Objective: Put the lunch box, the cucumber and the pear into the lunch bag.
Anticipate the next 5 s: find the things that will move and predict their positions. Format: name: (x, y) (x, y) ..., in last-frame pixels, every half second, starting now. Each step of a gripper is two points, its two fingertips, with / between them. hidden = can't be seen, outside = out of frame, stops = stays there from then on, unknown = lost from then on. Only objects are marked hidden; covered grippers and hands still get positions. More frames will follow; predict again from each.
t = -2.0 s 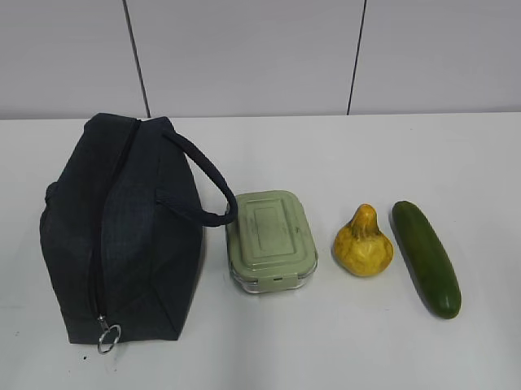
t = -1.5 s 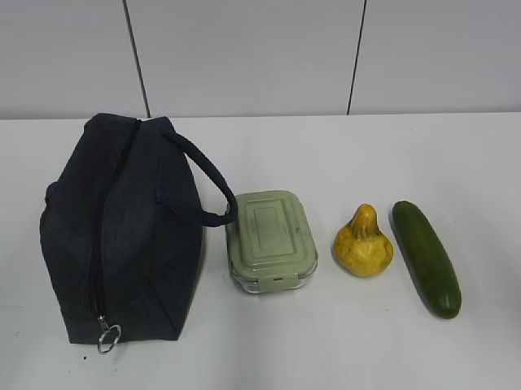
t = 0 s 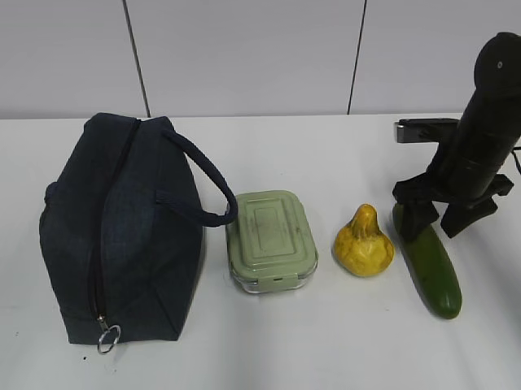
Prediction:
dark navy lunch bag: (124, 230) (124, 230) (124, 230) (124, 230) (124, 230) (124, 230) (124, 230) (124, 230) (126, 230) (130, 224) (132, 217)
green cucumber: (427, 259) (427, 252) (424, 223) (413, 171) (394, 115) (316, 96) (285, 102) (276, 107) (258, 109) (180, 100) (108, 116)
robot's left gripper: outside outside outside outside outside outside outside (31, 217)/(46, 211) (64, 243)/(65, 242) (70, 226)/(70, 226) (71, 216)/(71, 216)
robot's right gripper: (408, 237)/(444, 232) (407, 261)/(439, 258) (405, 223)/(433, 221) (392, 170)/(420, 169) (371, 116)/(399, 122) (289, 83)/(317, 93) (254, 97)/(283, 105) (253, 102)/(281, 109) (232, 111)/(260, 120) (172, 70)/(199, 89) (56, 80)/(93, 102)

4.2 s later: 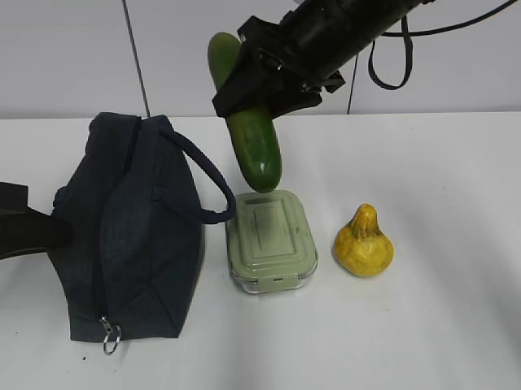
dark navy lunch bag: (129, 229) (132, 220) (133, 215) (137, 212) (135, 211) stops
green cucumber: (245, 112) (119, 88) (113, 152) (140, 178) hidden hidden hidden hidden hidden hidden hidden
yellow pear: (363, 244) (363, 244) (363, 244) (363, 244) (363, 244) (363, 244) (363, 244) (363, 244) (366, 243) (366, 241) (361, 194)
robot's left gripper: (66, 238)/(66, 238) (71, 216)/(71, 216) (72, 213)/(72, 213) (73, 206)/(74, 205) (73, 203)/(73, 203) (73, 203)/(73, 203) (73, 207)/(73, 207) stops
robot's right gripper: (227, 110)/(253, 118) (92, 55)/(126, 78) (82, 137)/(112, 152) (125, 179)/(160, 178) (123, 139)/(165, 134) (265, 111)/(305, 89) (341, 173)/(377, 149) (357, 214)/(389, 188) (364, 227)/(395, 206) (354, 233)/(371, 223) (352, 183)/(366, 176)

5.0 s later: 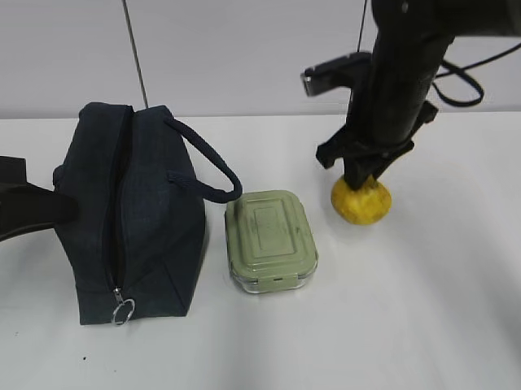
yellow pear: (361, 194) (205, 80) (132, 135) hidden hidden hidden hidden hidden hidden hidden hidden
robot's right gripper: (352, 183)/(366, 176) (222, 57)/(237, 59) (123, 108)/(138, 111) (133, 139)/(163, 140) (196, 85)/(227, 95) (301, 130)/(327, 136) (323, 144)/(347, 152) (310, 198)/(333, 210) (289, 224)/(311, 238) (284, 225)/(300, 235) (283, 223)/(296, 232)

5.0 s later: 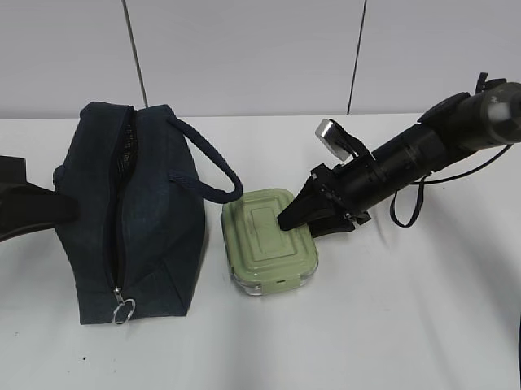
yellow pear: hidden hidden hidden hidden hidden hidden hidden (161, 211) (163, 211) hidden (169, 193)
green-lidded lunch box: (269, 241) (274, 227) (278, 213) (282, 199) (273, 129) (227, 70) (198, 75) (183, 130) (172, 168) (149, 197) (146, 208)
robot's right gripper: (283, 223)/(296, 232) (282, 222)/(296, 231) (292, 211)/(305, 219) (295, 182)/(309, 191) (288, 115)/(302, 126) (263, 25)/(275, 46) (161, 43)/(178, 65) (172, 113)/(193, 122) (190, 140)/(214, 147) (141, 164)/(175, 170) (153, 99)/(193, 104)

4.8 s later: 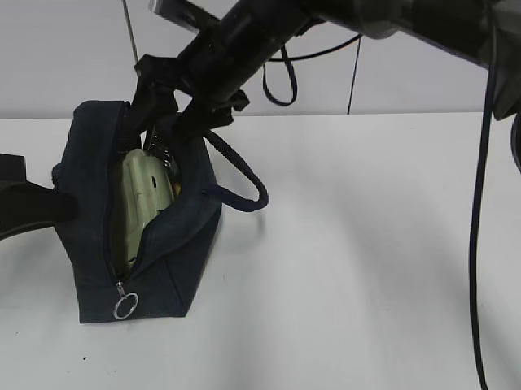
dark navy lunch bag: (136, 211) (135, 211) (134, 211) (134, 210) (142, 207) (195, 193) (235, 197) (247, 201) stops
yellow pear: (169, 193) hidden hidden hidden hidden hidden (276, 175) stops
green-lidded lunch box: (147, 208) (144, 209) (142, 209) (142, 208) (150, 206) (199, 192) (241, 199) (254, 204) stops
robot's left gripper: (74, 209)/(74, 209) (74, 209)/(74, 209) (74, 207)/(74, 207) (74, 204)/(74, 204) (74, 199)/(74, 199) (117, 181)/(117, 181) (215, 182)/(215, 182) (223, 195)/(223, 195) stops
robot's right gripper: (135, 128)/(175, 135) (171, 110)/(208, 113) (174, 130)/(204, 133) (171, 133)/(199, 137) (183, 153)/(186, 153) (238, 120)/(238, 119) (302, 145)/(302, 145) (291, 149)/(314, 139) (292, 147)/(319, 135) stops

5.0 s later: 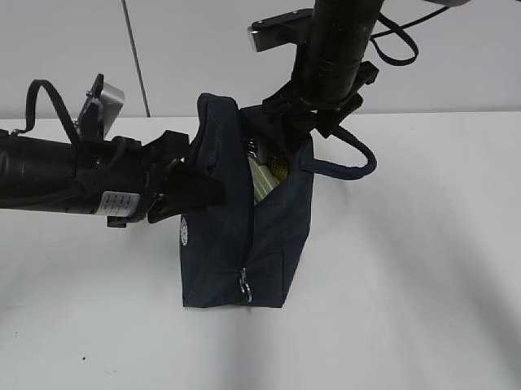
green-lidded lunch box: (254, 205) (254, 205) (254, 205) (254, 205) (255, 204) (255, 203) (253, 204) (250, 206) (247, 205) (243, 205) (242, 204)
robot's left gripper: (224, 195)/(224, 194) (224, 195)/(224, 194) (224, 195)/(224, 194) (224, 195)/(224, 194) (225, 191)/(225, 190) (224, 191)/(224, 190) (211, 195)/(227, 187) (222, 215)/(231, 214) (223, 217)/(223, 217) (208, 199)/(208, 199) (206, 196)/(206, 196)
robot's right gripper: (292, 147)/(319, 135) (292, 147)/(319, 135) (292, 147)/(319, 135) (292, 147)/(319, 135) (282, 132)/(310, 122) (309, 13)/(345, 3) (376, 33)/(405, 26) (376, 189)/(396, 174) (326, 264)/(343, 244) (301, 280)/(317, 262) (257, 337)/(267, 318)

